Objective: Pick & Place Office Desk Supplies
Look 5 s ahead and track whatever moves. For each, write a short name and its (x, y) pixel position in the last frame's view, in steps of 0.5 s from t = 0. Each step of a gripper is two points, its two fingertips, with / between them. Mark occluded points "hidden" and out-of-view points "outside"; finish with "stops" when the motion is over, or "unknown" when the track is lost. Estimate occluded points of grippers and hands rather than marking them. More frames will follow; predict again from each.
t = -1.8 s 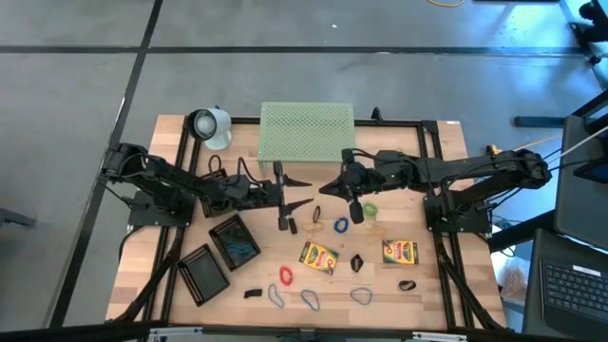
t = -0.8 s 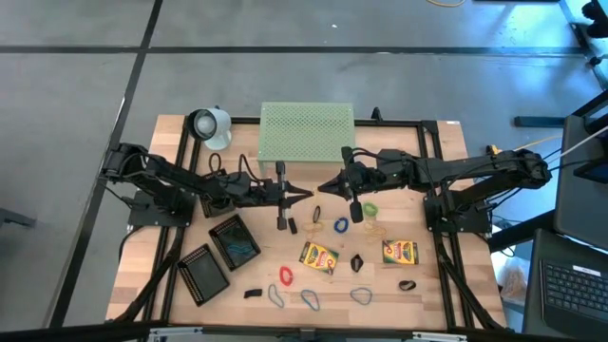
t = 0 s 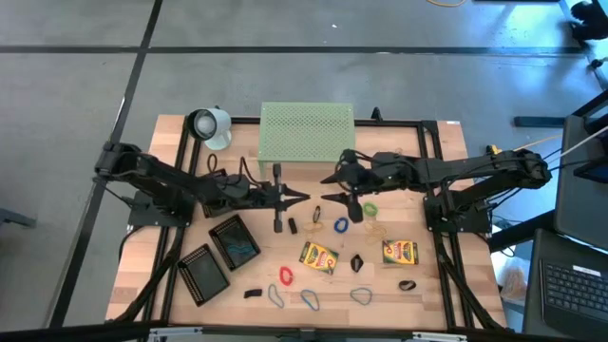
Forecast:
yellow rubber band: (313, 197) (268, 211) (241, 235) (240, 235) (238, 235) (240, 241) stops
robot's left gripper: (310, 198)/(310, 198) (265, 211)/(265, 211) (233, 234)/(233, 234) (225, 245)/(225, 245) (233, 233)/(233, 233) (231, 234)/(230, 239) (232, 232)/(231, 237) (234, 228)/(233, 234) (235, 227)/(234, 232) (236, 224)/(235, 229) (242, 209)/(243, 215)
robot's right gripper: (321, 197)/(321, 183) (324, 192)/(325, 179) (326, 193)/(328, 181) (326, 193)/(328, 180) (326, 193)/(328, 181) (327, 194)/(329, 181) (346, 183)/(352, 173) (359, 207)/(365, 198) (361, 215)/(368, 207) (363, 212)/(366, 209) (357, 211)/(357, 211)

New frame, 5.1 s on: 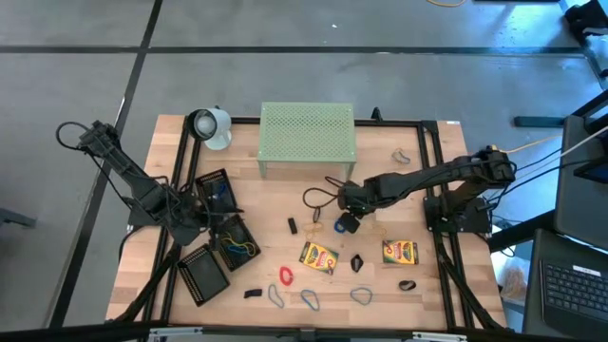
green hair tie: hidden (305, 212) (300, 222) (298, 223) (296, 224) (295, 219) (295, 217) hidden hidden hidden hidden
robot's left gripper: (245, 213)/(246, 220) (268, 209)/(270, 221) (291, 211)/(292, 224) (299, 216)/(297, 229) (303, 222)/(302, 230) (302, 227)/(302, 228) (289, 206)/(289, 207) (239, 193)/(239, 194) (221, 189)/(223, 190) (220, 185)/(224, 190) (222, 183)/(227, 188)
robot's right gripper: (352, 210)/(352, 209) (305, 218)/(305, 217) (303, 228)/(303, 227) (302, 228)/(302, 228) (301, 228)/(301, 227) (302, 229)/(301, 226) (323, 208)/(323, 197) (339, 193)/(342, 184) (342, 186)/(346, 178) (348, 178)/(352, 170) (388, 161)/(395, 157)

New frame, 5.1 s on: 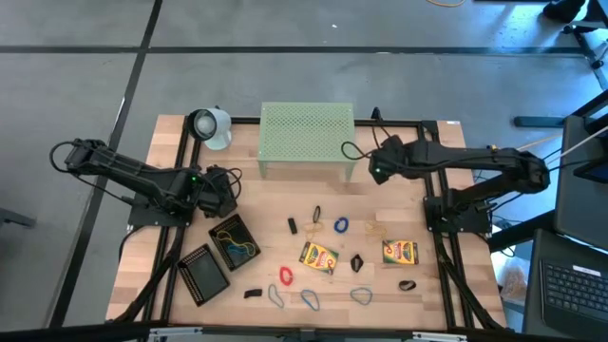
gray-blue rubber band: hidden hidden hidden hidden hidden hidden hidden hidden (303, 165) (299, 214) (300, 222)
robot's left gripper: (222, 183)/(227, 188) (223, 182)/(227, 187) (223, 182)/(227, 187) (223, 182)/(227, 187) (223, 182)/(227, 187) (224, 183)/(228, 187) (249, 180)/(252, 185) (267, 176)/(270, 182) (281, 176)/(285, 189) (307, 197)/(307, 211) (309, 217)/(307, 228)
robot's right gripper: (392, 159)/(399, 155) (386, 160)/(394, 157) (386, 158)/(393, 157) (388, 157)/(395, 156) (390, 156)/(392, 156) (392, 154)/(393, 154) (379, 131)/(379, 131) (352, 113)/(352, 113) (303, 166)/(303, 166) (302, 215)/(302, 215) (302, 223)/(302, 222)

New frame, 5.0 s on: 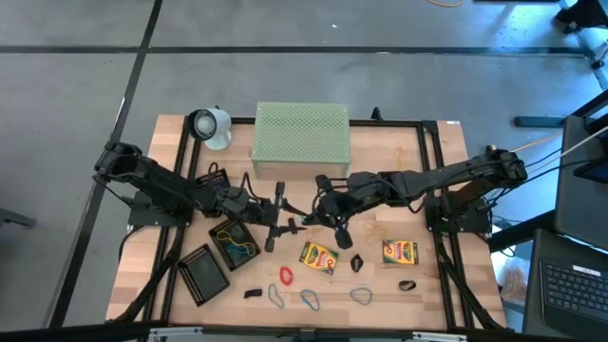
gray-blue rubber band: (300, 222) (301, 221) (301, 216) (283, 206) (240, 211) (233, 229) (237, 241) (239, 246) stops
robot's left gripper: (309, 217)/(307, 228) (308, 223)/(308, 223) (308, 214)/(308, 214) (284, 200)/(284, 200) (231, 201)/(231, 202) (227, 227)/(228, 227) (230, 239)/(230, 242) (239, 227)/(240, 233) (248, 224)/(249, 230) stops
robot's right gripper: (302, 223)/(302, 222) (302, 221)/(302, 221) (305, 226)/(303, 217) (326, 206)/(327, 195) (331, 200)/(332, 190) (331, 200)/(332, 191) (331, 200)/(332, 191) (337, 198)/(339, 189) (376, 187)/(381, 181) (382, 183)/(387, 178) (383, 177)/(388, 173)

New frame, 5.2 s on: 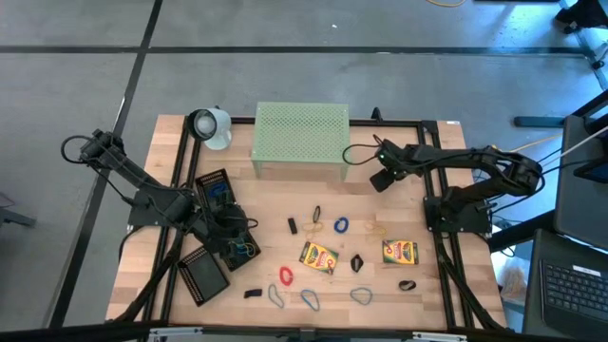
yellow rubber band: hidden hidden hidden hidden hidden (367, 134) (355, 139) (340, 159) (322, 180) (314, 188) (314, 189)
robot's left gripper: (249, 223)/(249, 229) (249, 223)/(249, 229) (249, 223)/(249, 228) (249, 221)/(250, 227) (251, 215)/(252, 221) (252, 210)/(253, 216) (253, 201)/(254, 207) (258, 193)/(261, 200) (280, 189)/(284, 202) (308, 185)/(312, 198) (319, 188)/(321, 201)
robot's right gripper: (385, 177)/(390, 173) (383, 178)/(387, 175) (384, 177)/(385, 177) (384, 172)/(384, 172) (378, 144)/(378, 144) (369, 129)/(369, 129) (355, 135)/(355, 135) (343, 157)/(343, 157) (323, 182)/(323, 182) (316, 189)/(316, 188) (316, 190)/(316, 190)

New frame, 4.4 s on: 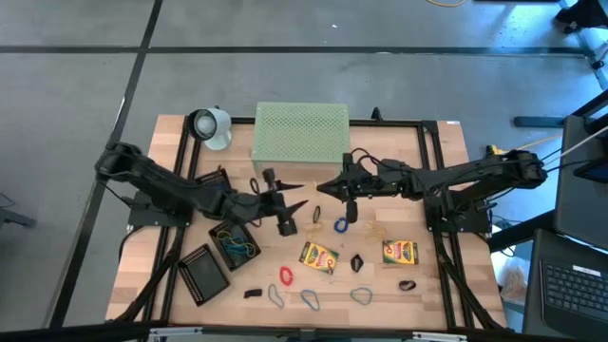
yellow rubber band: (314, 188) (314, 189) (314, 190) (306, 197) (288, 213) (270, 229) (253, 240) (239, 248) stops
robot's left gripper: (304, 186)/(308, 200) (317, 186)/(320, 199) (321, 190)/(322, 197) (321, 194)/(321, 194) (314, 211)/(314, 211) (278, 228)/(278, 228) (248, 246)/(248, 246) (237, 245)/(237, 246) (230, 239)/(230, 244) (242, 221)/(243, 226) (245, 213)/(247, 218)
robot's right gripper: (316, 189)/(316, 188) (316, 190)/(316, 189) (316, 190)/(316, 190) (316, 191)/(315, 188) (316, 198)/(315, 185) (316, 199)/(316, 187) (317, 203)/(316, 190) (317, 203)/(316, 190) (317, 203)/(316, 190) (319, 207)/(319, 196) (336, 228)/(335, 217)

